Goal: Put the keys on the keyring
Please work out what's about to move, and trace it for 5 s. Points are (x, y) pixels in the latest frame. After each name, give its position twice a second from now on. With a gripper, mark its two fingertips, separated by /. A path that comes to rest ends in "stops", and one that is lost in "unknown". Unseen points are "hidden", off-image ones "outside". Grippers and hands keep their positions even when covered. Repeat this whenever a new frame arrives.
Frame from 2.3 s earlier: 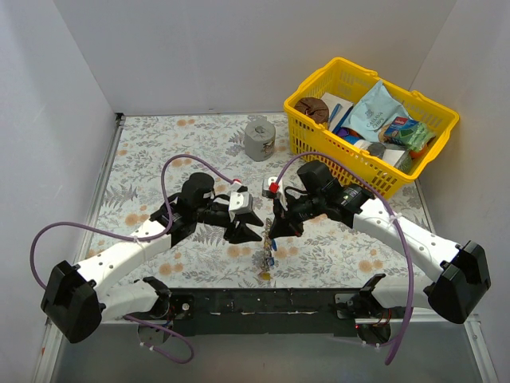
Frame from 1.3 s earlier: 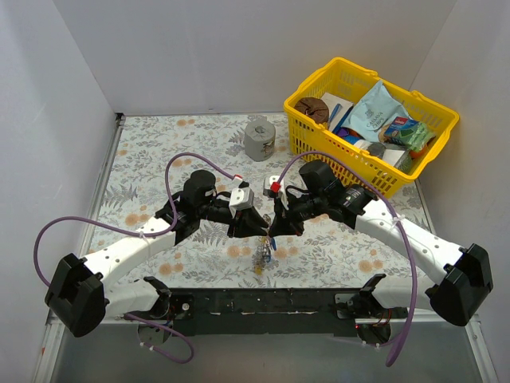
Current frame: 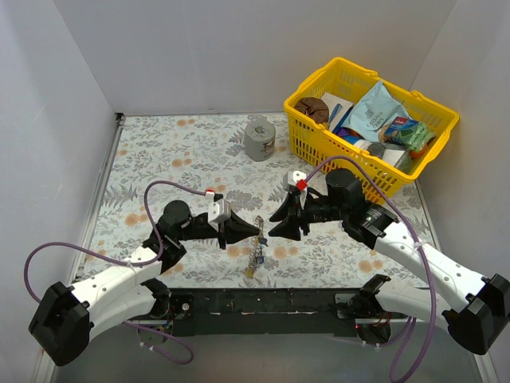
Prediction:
metal keyring with tagged keys: (257, 244) (256, 240) (253, 236) (254, 235) (255, 234) (256, 233) (258, 234) (259, 235) stops
robot's left gripper: (259, 230)/(260, 232) (257, 218)/(257, 220) stops
robot's right gripper: (268, 233)/(268, 220) (265, 235)/(264, 223) (262, 228)/(261, 225) (261, 228)/(261, 228) (260, 229)/(260, 229) (261, 230)/(261, 228) (263, 233)/(264, 220) (264, 231)/(264, 219) (262, 226)/(262, 219) (260, 223)/(260, 223) (259, 224)/(259, 224)

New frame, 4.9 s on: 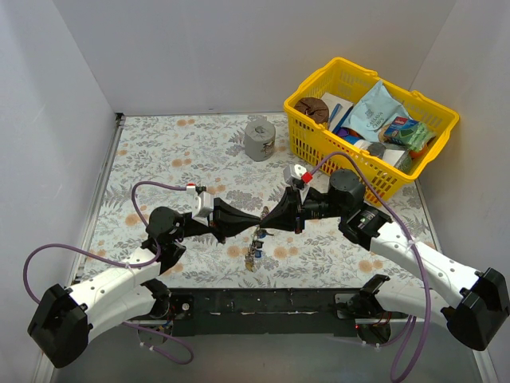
metal keyring with tagged keys: (258, 238) (260, 239) (268, 246) (268, 244) (267, 243) (266, 241) (265, 238) (265, 230) (264, 229) (263, 230) (260, 231)
robot's left gripper: (260, 218)/(260, 220) (261, 205)/(263, 217) (260, 215)/(261, 229) (266, 225)/(265, 233) (268, 229)/(267, 235) (269, 230)/(269, 232) (267, 226)/(267, 227) (264, 213)/(264, 215) stops
robot's right gripper: (259, 224)/(259, 224) (260, 226)/(260, 226) (268, 234)/(268, 234) (269, 235)/(269, 235) (268, 233)/(268, 233) (269, 233)/(269, 233) (268, 232)/(268, 223) (270, 230)/(271, 218) (271, 229)/(273, 216) (269, 224)/(270, 219) (267, 224)/(267, 224)

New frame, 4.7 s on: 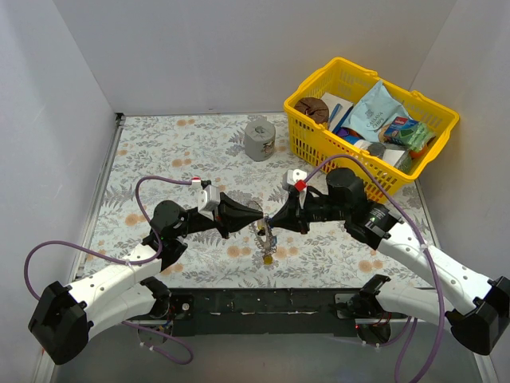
metal keyring with tagged keys: (262, 231) (259, 231) (261, 231) (263, 231) (260, 231) (262, 233) (263, 235) (264, 239) (269, 242) (269, 241) (271, 236)
robot's left gripper: (263, 213)/(263, 215) (263, 212)/(263, 214) (263, 213)/(264, 215) (263, 213)/(264, 215) (263, 214)/(264, 216) (264, 215)/(264, 217) (264, 216)/(264, 218) (266, 208)/(267, 221) (268, 222)/(268, 232) (270, 226)/(270, 234) (272, 230)/(272, 232)
robot's right gripper: (269, 222)/(269, 222) (267, 225)/(267, 225) (266, 226)/(266, 226) (267, 229)/(267, 223) (271, 226)/(273, 210) (266, 224)/(266, 218) (264, 221)/(264, 221) (267, 225)/(267, 225) (272, 232)/(272, 232) stops

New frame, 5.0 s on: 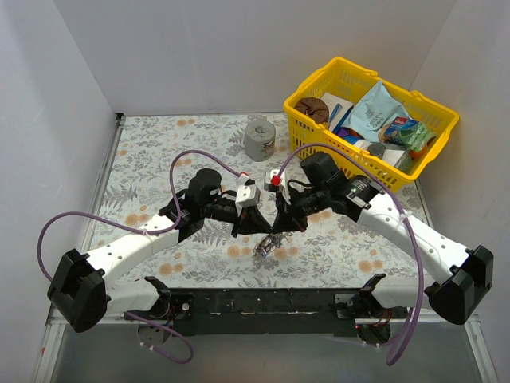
metal keyring with tagged keys: (272, 236) (269, 238) (267, 236) (263, 232) (261, 227) stops
robot's left gripper: (272, 230)/(272, 232) (270, 228)/(270, 230) (269, 223)/(269, 225) (263, 219)/(263, 221) (258, 211)/(258, 213) stops
robot's right gripper: (271, 231)/(271, 231) (272, 233)/(272, 222) (273, 229)/(274, 217) (275, 228)/(276, 215) (271, 228)/(271, 217) (267, 226)/(266, 219) (266, 227)/(265, 212) (266, 221)/(266, 219) (265, 222)/(265, 222) stops

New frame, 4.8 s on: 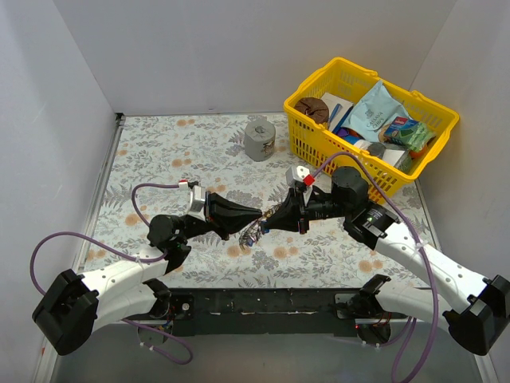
metal keyring with tagged keys: (260, 224) (258, 225) (255, 226) (254, 225) (257, 231) (260, 231) (258, 231) (259, 233) (260, 235) (260, 239) (265, 240)
robot's left gripper: (261, 210)/(262, 212) (262, 211)/(262, 213) (262, 212)/(262, 214) (262, 211)/(262, 213) (261, 210)/(262, 212) (261, 211)/(262, 213) (261, 211)/(262, 213) (262, 213)/(262, 215) (262, 215)/(262, 217) (262, 221)/(263, 223) (265, 212)/(266, 226)
robot's right gripper: (264, 224)/(264, 224) (262, 225)/(262, 225) (260, 226)/(260, 226) (258, 225)/(258, 225) (266, 228)/(266, 212) (267, 223)/(268, 212) (265, 220)/(265, 212) (261, 220)/(261, 220) (261, 221)/(261, 221) (262, 226)/(262, 226) (265, 228)/(265, 228)

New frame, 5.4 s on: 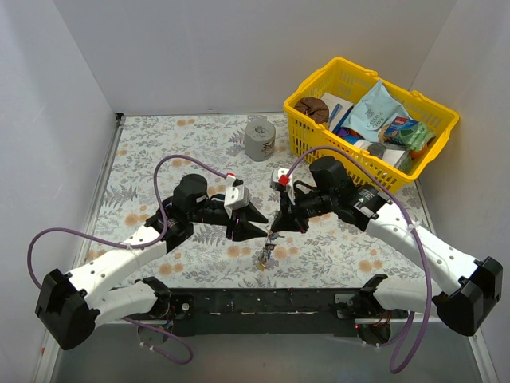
metal keyring with tagged keys: (269, 239) (271, 240) (273, 240) (266, 241) (264, 235) (264, 233) (263, 232) (261, 233) stops
robot's left gripper: (268, 222)/(268, 234) (271, 227)/(270, 233) (272, 227)/(272, 229) (266, 227)/(267, 229) (262, 218)/(263, 220) (262, 215)/(263, 217) (263, 215)/(263, 217) (264, 216)/(265, 218) (266, 217)/(266, 220) stops
robot's right gripper: (271, 229)/(271, 229) (271, 229)/(271, 229) (272, 231)/(273, 228) (273, 231)/(275, 217) (271, 232)/(271, 219) (269, 229)/(269, 223) (267, 226)/(267, 226) (266, 228)/(266, 228) (265, 229)/(265, 229) stops

